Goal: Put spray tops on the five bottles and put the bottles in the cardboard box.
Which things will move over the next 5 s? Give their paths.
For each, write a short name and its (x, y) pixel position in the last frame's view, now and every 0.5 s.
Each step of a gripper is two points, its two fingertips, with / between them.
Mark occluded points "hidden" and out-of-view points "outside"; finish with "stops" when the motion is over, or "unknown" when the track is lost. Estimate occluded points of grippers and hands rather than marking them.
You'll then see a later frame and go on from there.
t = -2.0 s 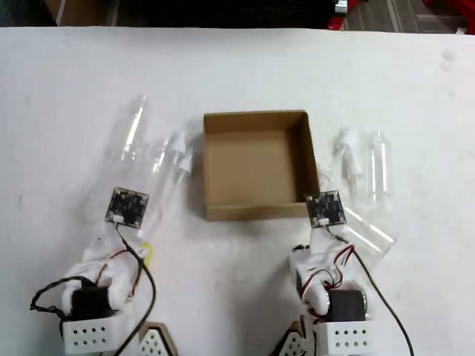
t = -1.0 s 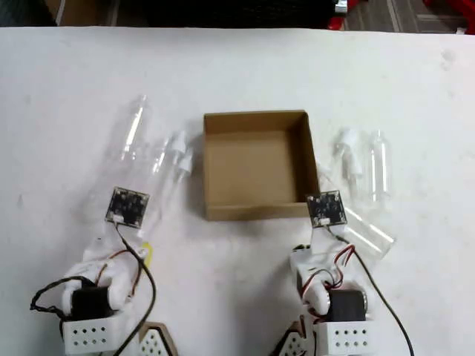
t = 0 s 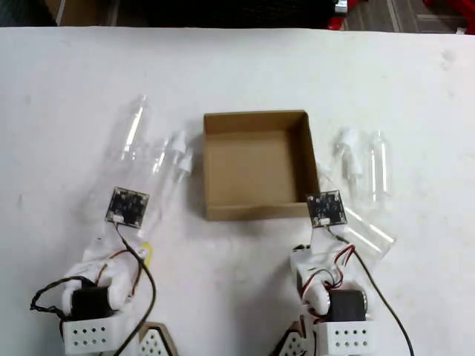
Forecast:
left gripper: (123, 245)/(142, 250) (123, 245)/(142, 250) (123, 245)/(142, 250) (123, 245)/(142, 250) (122, 244)/(143, 248) (85, 210)/(116, 214) (81, 185)/(114, 194) (104, 169)/(136, 184) (113, 153)/(146, 169) (122, 138)/(157, 154) (124, 137)/(157, 152)

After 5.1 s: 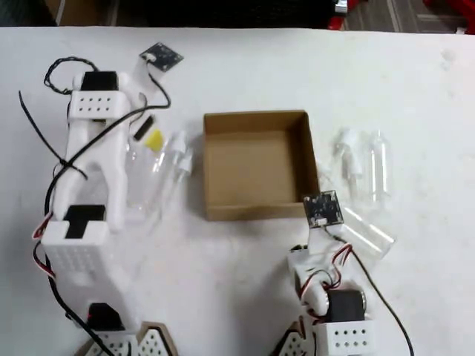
clear plastic bottle: (111, 183) (113, 180) (115, 176) (121, 171) (142, 158) (163, 145) (185, 132) (206, 119) (219, 116) (220, 126) (220, 128)
left gripper: (124, 137)/(157, 151) (125, 137)/(154, 150) (126, 138)/(150, 149) (131, 135)/(152, 145) (153, 120)/(175, 127) (175, 105)/(199, 110) (191, 94)/(214, 98) (207, 83)/(230, 86) (216, 81)/(240, 83) (211, 89)/(238, 90) (185, 84)/(218, 86)

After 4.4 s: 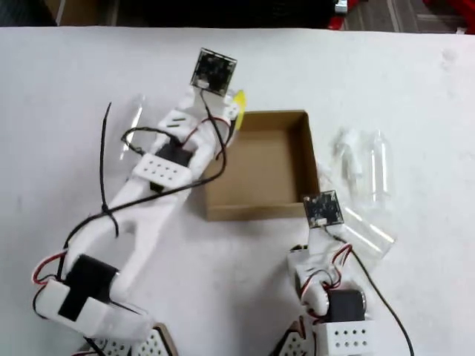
left gripper: (216, 90)/(242, 91) (190, 85)/(222, 87) (165, 81)/(201, 83) (139, 76)/(181, 79) (134, 117)/(172, 119) (131, 150)/(166, 152) (136, 152)/(171, 157) (140, 153)/(175, 160) (140, 153)/(175, 160) (138, 152)/(174, 160) (139, 156)/(174, 164)
right gripper: (299, 247)/(307, 247) (299, 247)/(307, 247) (299, 247)/(307, 247) (299, 247)/(307, 247) (299, 247)/(307, 247) (299, 246)/(307, 246) (299, 240)/(307, 240) (304, 224)/(311, 224) (324, 172)/(331, 173) (335, 151)/(341, 152) (337, 148)/(343, 148)

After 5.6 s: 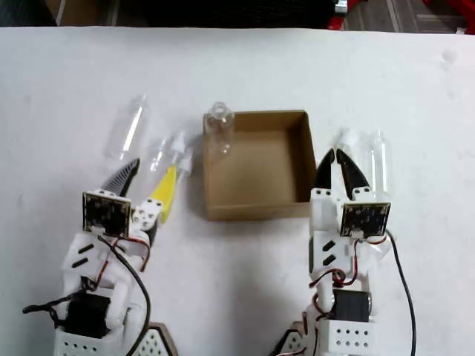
left gripper: (139, 158)/(174, 165) (138, 155)/(174, 163) (138, 151)/(173, 161) (123, 154)/(160, 163) (100, 160)/(137, 169) (84, 163)/(122, 169) (78, 158)/(114, 166) (88, 136)/(124, 146) (117, 99)/(152, 107) (122, 96)/(156, 105) (121, 102)/(154, 114)

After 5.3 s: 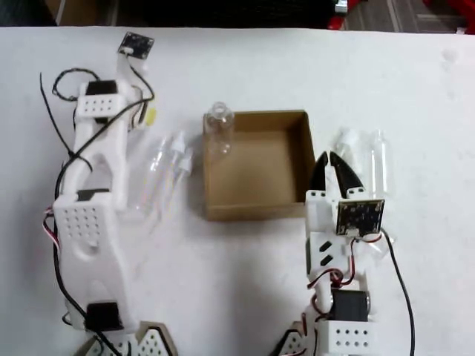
clear plastic bottle: (129, 130) (129, 130) (129, 130) (129, 130) (129, 130) (129, 131) (129, 128) (124, 111) (117, 112) (101, 144) (84, 179)
left gripper: (120, 106)/(152, 119) (124, 105)/(157, 121) (128, 106)/(161, 123) (125, 106)/(155, 124) (128, 111)/(155, 128) (128, 111)/(149, 126) (128, 106)/(149, 120) (124, 75)/(145, 84) (116, 62)/(139, 67) (95, 80)/(122, 83) (68, 113)/(96, 116)
right gripper: (326, 151)/(332, 151) (326, 151)/(332, 151) (326, 151)/(332, 151) (324, 152)/(330, 152) (321, 153)/(327, 153) (321, 153)/(327, 153) (321, 153)/(327, 153) (321, 153)/(327, 153) (321, 153)/(327, 153) (312, 154)/(318, 153) (312, 156)/(318, 156)

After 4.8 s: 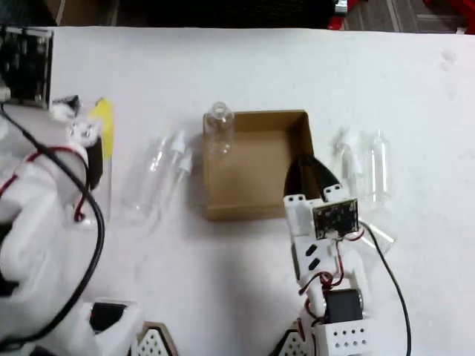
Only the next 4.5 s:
clear plastic bottle: (88, 168) (93, 190) (159, 181) (222, 157) (242, 152) (262, 147) (261, 142) (261, 140) (261, 143) (262, 145)
left gripper: (76, 96)/(104, 99) (72, 132)/(100, 135) (139, 132)/(162, 138) (213, 113)/(232, 121) (241, 113)/(259, 119) (270, 112)/(286, 117) (266, 109)/(282, 114) (264, 108)/(281, 114) (264, 112)/(283, 120) (264, 115)/(285, 126)
right gripper: (298, 155)/(305, 154) (328, 159)/(334, 159) (339, 165)/(346, 165) (356, 167)/(362, 168) stops

